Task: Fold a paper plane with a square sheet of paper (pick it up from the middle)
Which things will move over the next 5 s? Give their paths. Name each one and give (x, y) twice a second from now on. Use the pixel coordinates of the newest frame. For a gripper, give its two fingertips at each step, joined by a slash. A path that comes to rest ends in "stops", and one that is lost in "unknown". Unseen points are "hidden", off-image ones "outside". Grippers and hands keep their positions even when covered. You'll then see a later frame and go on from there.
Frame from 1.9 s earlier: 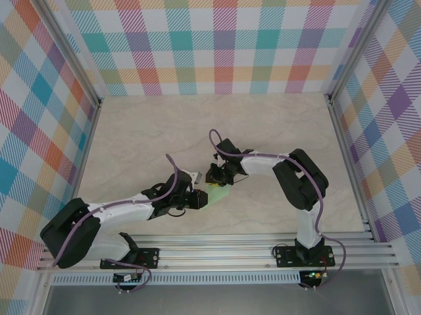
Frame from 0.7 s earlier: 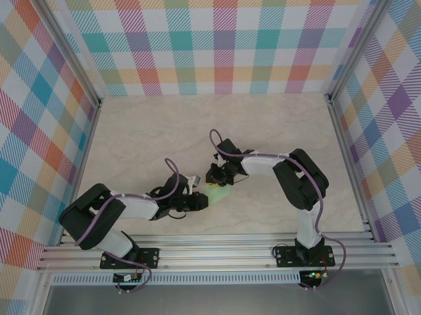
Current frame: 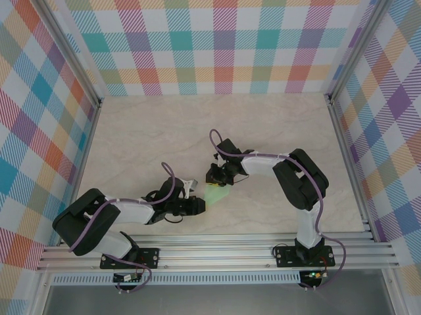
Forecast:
light green folded paper: (217, 186) (217, 186) (217, 186) (217, 186) (217, 186) (219, 185) (225, 178) (226, 178) stops
robot's left gripper: (204, 208)/(206, 207) (197, 201)/(199, 200) (206, 195)/(209, 194) (206, 198)/(208, 197) (207, 198)/(209, 198) (207, 198)/(208, 198) (205, 199)/(207, 199) (213, 188)/(215, 188) (216, 191)/(219, 191) stops
robot's right gripper: (207, 183)/(210, 184) (207, 183)/(210, 184) (207, 183)/(210, 184) (209, 182)/(212, 183) (205, 183)/(208, 184) (210, 183)/(213, 184) (216, 177)/(219, 178) (216, 180)/(219, 181) (216, 180)/(219, 181) (218, 178)/(222, 180) (227, 169)/(231, 171)

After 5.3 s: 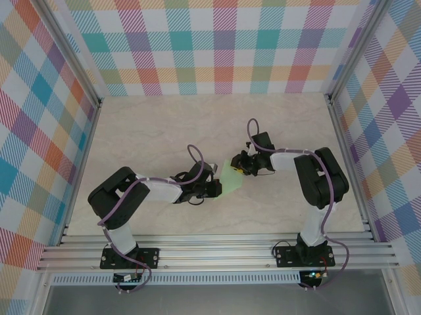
light green folded paper: (230, 177) (230, 176) (230, 180) (228, 186) stops
robot's left gripper: (219, 192)/(219, 192) (219, 192)/(219, 192) (220, 195)/(221, 195) (219, 202)/(220, 202) (219, 202)/(220, 202) (219, 202)/(220, 202) (219, 202)/(220, 201) (214, 205)/(217, 205) (215, 205)/(218, 205) (219, 208)/(222, 208) (215, 210)/(218, 210)
robot's right gripper: (232, 165)/(235, 168) (239, 154)/(242, 157) (238, 152)/(241, 155) (226, 180)/(229, 182) (232, 171)/(235, 173) (237, 162)/(240, 164) (222, 180)/(224, 182) stops

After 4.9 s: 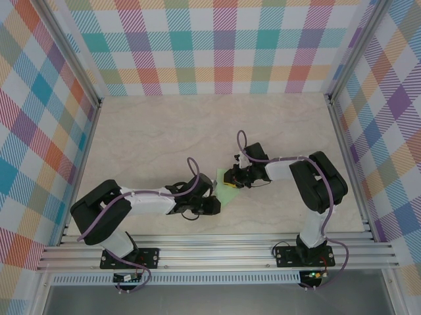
robot's left gripper: (216, 209)/(219, 209) (210, 212)/(213, 212) (205, 198)/(208, 197) (219, 193)/(222, 193) (218, 195)/(220, 196) (217, 196)/(219, 196) (217, 195)/(218, 195) (217, 195)/(218, 195) (216, 195)/(218, 195) (216, 194)/(217, 194) (213, 189)/(216, 188)
robot's right gripper: (223, 182)/(225, 184) (222, 182)/(225, 183) (227, 177)/(232, 179) (233, 185)/(241, 188) (233, 186)/(241, 190) (234, 187)/(241, 190) (234, 187)/(240, 190) (231, 188)/(237, 191) (234, 189)/(241, 192) (231, 188)/(236, 191) (236, 186)/(243, 189)

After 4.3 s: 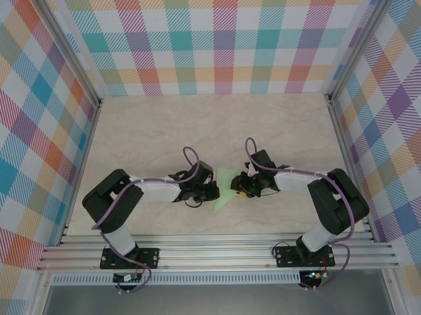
light green folded paper: (226, 186) (226, 185) (226, 185) (226, 185) (226, 185) (225, 185) (225, 185) (224, 184) (224, 183) (231, 180) (248, 177)
robot's left gripper: (216, 194)/(217, 194) (213, 194)/(215, 194) (223, 179)/(225, 179) (217, 187)/(218, 187) (215, 189)/(217, 189) (216, 189)/(217, 189) (216, 189)/(217, 188) (214, 190)/(216, 189) (213, 190)/(215, 190) (209, 187)/(212, 186) (189, 187)/(194, 185)
robot's right gripper: (232, 189)/(237, 192) (235, 186)/(241, 189) (236, 186)/(243, 189) (232, 186)/(240, 190) (231, 187)/(239, 191) (229, 185)/(236, 190) (228, 186)/(234, 190) (225, 182)/(230, 186) (223, 180)/(225, 183) (225, 179)/(226, 179) (249, 174)/(250, 174)

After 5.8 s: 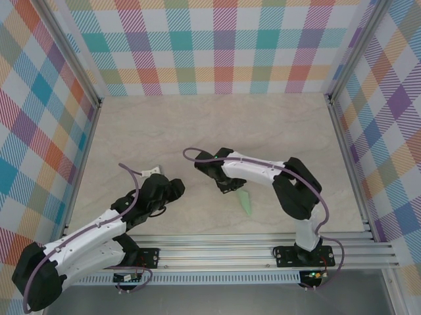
light green folded paper: (239, 192) (222, 199) (216, 198) (216, 198) (221, 198) (222, 198) (226, 197) stops
robot's left gripper: (171, 188)/(181, 184) (167, 191)/(177, 186) (177, 196)/(187, 192) (189, 204)/(199, 200) (199, 204)/(213, 200) (212, 205)/(220, 201) (218, 199)/(220, 198) stops
robot's right gripper: (236, 185)/(238, 183) (206, 199)/(220, 194) (224, 205)/(227, 204) (227, 204)/(228, 204) (231, 205)/(232, 205) (231, 205)/(232, 205) (234, 200)/(238, 200) (227, 212)/(235, 207) (224, 214)/(232, 206) (227, 212)/(234, 204) (230, 215)/(238, 205)

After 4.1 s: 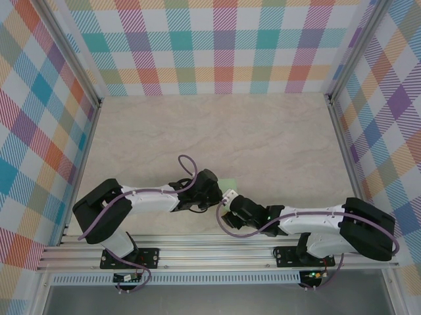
robot's left gripper: (220, 198)/(221, 197) (219, 200)/(219, 199) (221, 196)/(222, 196) (221, 196)/(222, 196) (221, 196)/(222, 196) (216, 194)/(224, 191) (215, 189)/(223, 186) (221, 193)/(228, 190) (230, 191)/(237, 188) (235, 191)/(241, 188) (236, 192)/(242, 189)
robot's right gripper: (225, 214)/(232, 206) (227, 212)/(234, 204) (229, 215)/(237, 205) (228, 213)/(234, 204) (229, 209)/(231, 206) (231, 205)/(232, 205) (233, 203)/(233, 203) (236, 201)/(236, 201) (237, 200)/(237, 200) (237, 201)/(237, 201) (240, 205)/(244, 206)

